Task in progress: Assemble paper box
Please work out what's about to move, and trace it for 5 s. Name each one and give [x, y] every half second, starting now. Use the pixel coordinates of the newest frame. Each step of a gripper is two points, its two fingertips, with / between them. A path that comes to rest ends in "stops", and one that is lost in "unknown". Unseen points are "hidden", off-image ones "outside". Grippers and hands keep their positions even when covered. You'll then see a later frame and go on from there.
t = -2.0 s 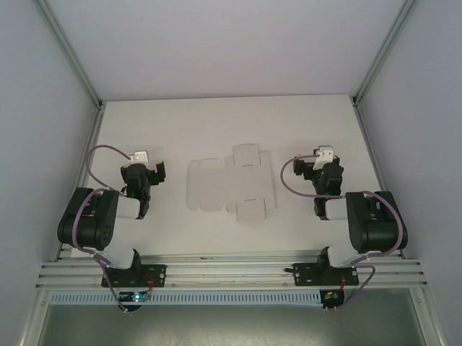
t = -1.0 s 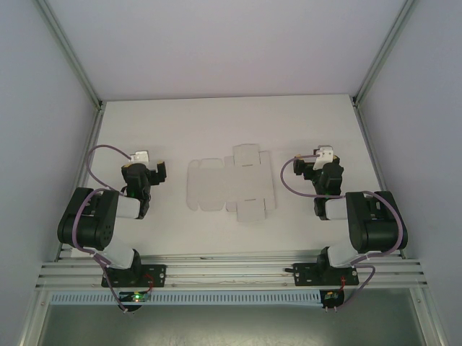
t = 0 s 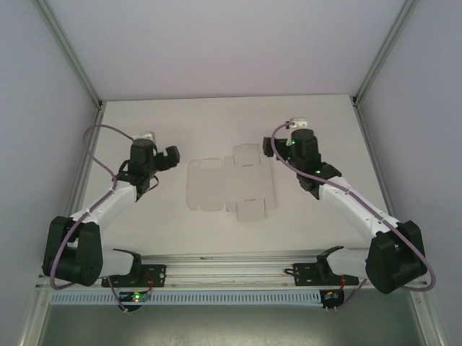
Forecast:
white cardboard box blank: [232, 183] [231, 180] [231, 178] [230, 175] [228, 171] [227, 167] [226, 159] [225, 152] [224, 148] [225, 167] [224, 184]
robot's left gripper: [149, 155]/[173, 149] [167, 167]/[190, 161] [176, 174]/[197, 167] [193, 174]/[210, 166] [204, 169]/[207, 167] [203, 160]/[203, 160] [189, 155]/[189, 155] [185, 156]/[185, 156] [184, 155]/[184, 156] [157, 173]/[177, 164] [148, 184]/[171, 175]
robot's right gripper: [270, 137]/[296, 137] [246, 174]/[264, 173] [249, 173]/[265, 175] [249, 172]/[264, 173] [248, 171]/[264, 173] [257, 162]/[277, 162] [271, 159]/[284, 160] [268, 158]/[271, 157] [268, 158]/[269, 158] [266, 162]/[266, 162] [256, 174]/[257, 174]

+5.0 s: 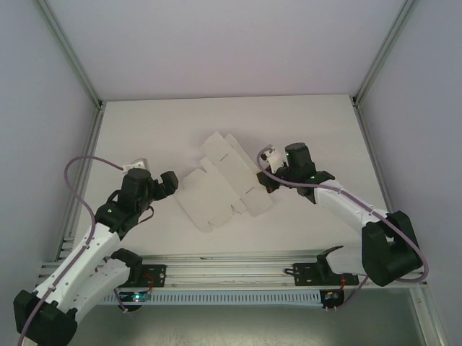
white cardboard box blank: [224, 184] [220, 195] [222, 203] [224, 204] [223, 204] [220, 202] [219, 196] [217, 192] stops
robot's left gripper: [148, 184]/[171, 175] [153, 184]/[177, 176] [175, 154]/[200, 161] [195, 158]/[207, 170] [201, 165]/[208, 173] [206, 166]/[207, 166] [207, 160]/[207, 160] [214, 155]/[214, 155] [210, 159]/[221, 158] [165, 160]/[189, 155] [178, 178]/[193, 174]
robot's right gripper: [257, 174]/[257, 174] [247, 171]/[247, 171] [243, 171]/[243, 171] [243, 171]/[243, 171] [241, 171]/[241, 171] [241, 171]/[241, 170] [239, 167]/[239, 167] [242, 169]/[242, 169] stops

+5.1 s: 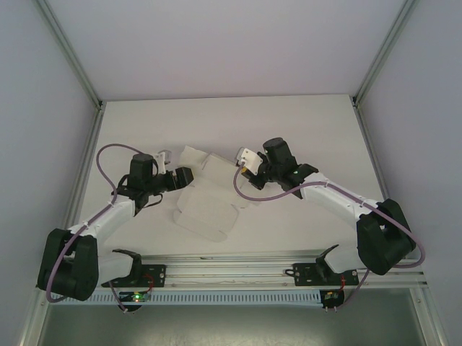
white cardboard box blank: [215, 193] [216, 194] [216, 193] [215, 194] [216, 194] [217, 193] [219, 193] [226, 195] [230, 197] [228, 195] [225, 193]
robot's left gripper: [180, 176]/[193, 172] [185, 174]/[191, 172] [182, 176]/[190, 174] [191, 173]/[192, 173] [191, 175]/[192, 175] [193, 180]/[193, 180] [204, 180]/[204, 180] [215, 187]/[215, 187] [222, 187]/[224, 188] [206, 176]/[231, 187] [158, 171]/[186, 169]
robot's right gripper: [242, 169]/[242, 168] [243, 169]/[243, 169] [243, 169]/[243, 169] [243, 169]/[243, 169] [246, 165]/[246, 165] [249, 167]/[249, 167] [253, 165]/[253, 165] [249, 170]/[249, 170] [252, 171]/[252, 171] [245, 165]/[245, 164] [245, 165]/[245, 165]

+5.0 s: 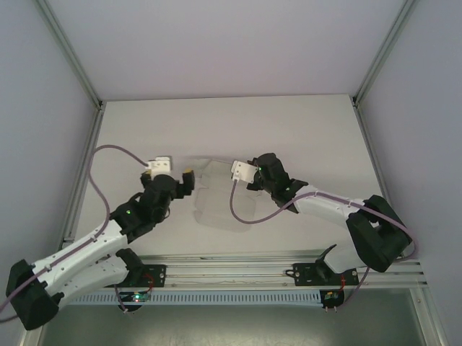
robot's left gripper: [159, 171]/[187, 170] [142, 185]/[165, 174] [162, 172]/[182, 163] [183, 177]/[201, 174] [196, 179]/[210, 183] [198, 178]/[211, 183] [203, 177]/[213, 182] [206, 175]/[210, 177] [209, 172]/[210, 172] stops
robot's right gripper: [245, 165]/[245, 165] [242, 169]/[242, 169] [241, 168]/[241, 168] [242, 169]/[242, 169] [242, 170]/[242, 170] [240, 174]/[240, 174] stops

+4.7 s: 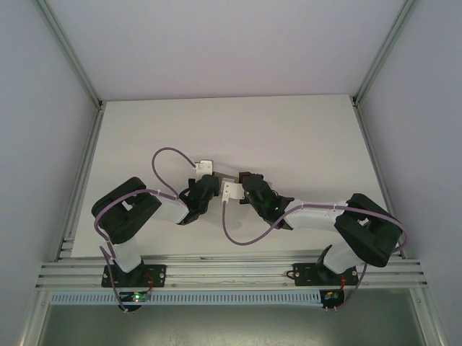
white cardboard box blank: [223, 196] [223, 196] [221, 190] [217, 191] [214, 192] [212, 193] stops
robot's left gripper: [207, 171]/[208, 171] [206, 173]/[208, 173] [202, 170]/[203, 170] [197, 167]/[198, 167] [193, 171]/[195, 172] [193, 175]/[195, 175] [190, 175]/[191, 175] [191, 178]/[193, 178] [189, 181]/[190, 181] [190, 181]/[191, 180] [194, 177]/[195, 177]
robot's right gripper: [240, 175]/[240, 175] [239, 175]/[239, 175] [240, 184]/[244, 168] [248, 166]/[272, 144] [239, 166]/[262, 146] [229, 170]/[249, 149] [236, 170]/[253, 144] [236, 179]/[244, 161] [234, 167]/[235, 166] [225, 159]/[226, 156] [219, 172]/[230, 159]

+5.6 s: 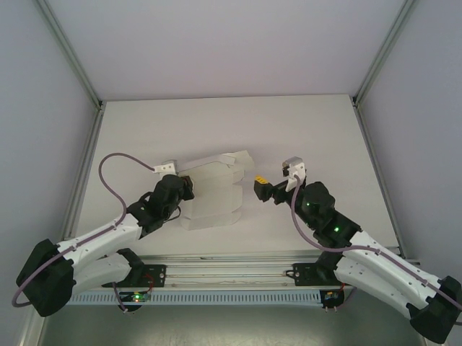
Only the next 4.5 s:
white cardboard box blank: [212, 190] [213, 190] [214, 192] [212, 195] [211, 194] [212, 195] [213, 198] [210, 199] [211, 199] [213, 193]
robot's right gripper: [257, 175]/[282, 164] [252, 184]/[275, 175] [245, 177]/[268, 167] [234, 181]/[255, 168] [234, 181]/[257, 167] [269, 164]/[294, 157] [254, 176]/[264, 170] [236, 190]/[242, 181] [228, 187]/[236, 177] [225, 178]/[234, 170]

